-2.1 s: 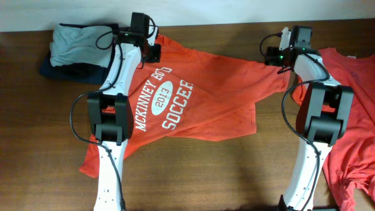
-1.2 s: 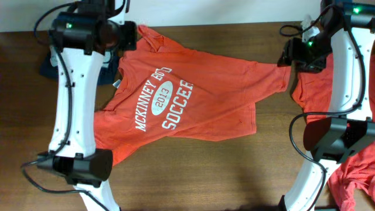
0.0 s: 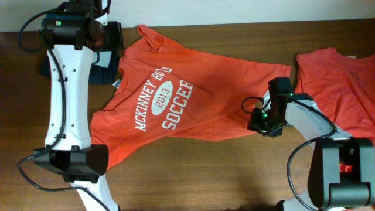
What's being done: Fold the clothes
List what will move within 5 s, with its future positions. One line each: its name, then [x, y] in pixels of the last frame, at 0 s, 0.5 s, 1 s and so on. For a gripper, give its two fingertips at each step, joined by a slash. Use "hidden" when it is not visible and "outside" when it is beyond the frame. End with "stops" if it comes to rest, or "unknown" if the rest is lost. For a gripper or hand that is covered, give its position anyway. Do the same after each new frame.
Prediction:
orange soccer T-shirt with white lettering: [180, 98] [180, 98] [180, 98] [180, 98] [180, 98] [185, 101] [190, 104] [196, 107] [203, 111] stops
robot's left gripper: [95, 41]/[117, 40] [95, 41]/[117, 40] [94, 41]/[116, 40] [94, 41]/[116, 40] [94, 41]/[116, 40] [94, 41]/[116, 40] [94, 41]/[116, 39] [140, 48]/[140, 48] [161, 66]/[161, 66] [153, 70]/[153, 70] [130, 68]/[130, 68]
robot's right gripper: [248, 128]/[259, 131] [256, 134]/[256, 134] [255, 130]/[265, 135] [253, 123]/[260, 126] [251, 125]/[257, 128] [254, 132]/[254, 132] [285, 137]/[285, 137] [291, 141]/[292, 141] [311, 155]/[311, 155] [319, 160]/[319, 160] [321, 158]/[322, 159]

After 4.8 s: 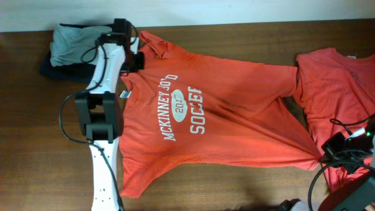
robot's left gripper: [137, 69]/[137, 69] [132, 64]/[132, 64] [128, 36]/[136, 34] [117, 55]/[127, 52] [120, 56]/[130, 54] [118, 57]/[128, 55] [107, 56]/[119, 54] [92, 47]/[109, 44] [94, 129]/[114, 123] [122, 178]/[145, 171] [124, 188]/[146, 180]
robot's right gripper: [320, 160]/[320, 160] [319, 152]/[327, 163] [297, 94]/[308, 98] [270, 84]/[272, 84] [270, 69]/[270, 69] [268, 50]/[268, 50] [271, 30]/[296, 33] [290, 24]/[320, 32] [292, 91]/[324, 104] [278, 144]/[306, 160] [289, 150]/[310, 172]

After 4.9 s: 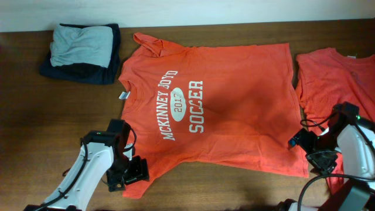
orange soccer T-shirt with white lettering: [207, 110] [207, 110] [207, 110] [207, 110] [208, 109] [208, 107] [209, 100] [209, 94] [210, 88] [210, 87] [210, 85]
robot's left gripper: [126, 188]/[148, 180] [125, 194]/[142, 187] [134, 191]/[134, 191] [135, 189]/[136, 188] [134, 189]/[136, 188] [136, 171]/[136, 171] [130, 136]/[130, 136] [130, 108]/[130, 108] [127, 97]/[127, 97] [129, 85]/[129, 85] [130, 82]/[130, 82]
robot's right gripper: [289, 148]/[311, 171] [285, 151]/[305, 173] [285, 151]/[305, 173] [304, 154]/[321, 180] [298, 162]/[309, 180] [298, 167]/[298, 167] [303, 137]/[304, 137] [305, 127]/[305, 127] [299, 105]/[299, 105] [302, 99]/[302, 99] [297, 98]/[298, 98]

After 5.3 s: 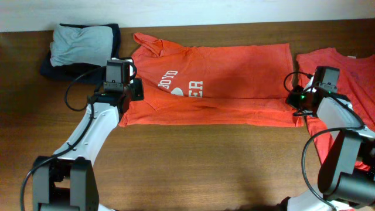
robot's left gripper: [131, 85]/[131, 85] [124, 82]/[139, 81] [126, 80]/[126, 80] [136, 111]/[136, 111] [130, 116]/[130, 116] [130, 121]/[130, 121] [130, 120]/[130, 120] stops
robot's right gripper: [292, 100]/[293, 100] [284, 90]/[304, 100] [277, 82]/[297, 87] [246, 98]/[247, 98] [222, 104]/[222, 104] [216, 107]/[216, 106] [217, 109]/[217, 109] [220, 114]/[221, 114] [218, 113]/[218, 113] [215, 109]/[215, 109] [213, 115]/[213, 115]

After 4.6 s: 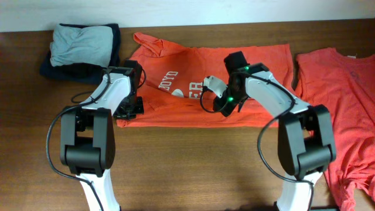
robot's right gripper: [214, 110]/[215, 110] [213, 114]/[213, 114] [210, 107]/[210, 107] [208, 109]/[208, 109] [206, 96]/[206, 96] [208, 108]/[208, 108] [207, 107]/[207, 107] [207, 107]/[207, 107] [209, 98]/[209, 98] [214, 89]/[214, 89] [220, 105]/[220, 105]

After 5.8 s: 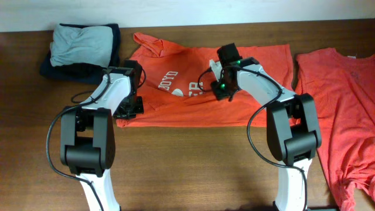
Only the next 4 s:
robot's right gripper: [219, 91]/[219, 91] [234, 97]/[234, 97] [240, 105]/[240, 105] [259, 85]/[259, 85] [256, 97]/[256, 97] [253, 98]/[253, 98] [260, 82]/[260, 82] [263, 97]/[263, 97] [267, 100]/[267, 100]

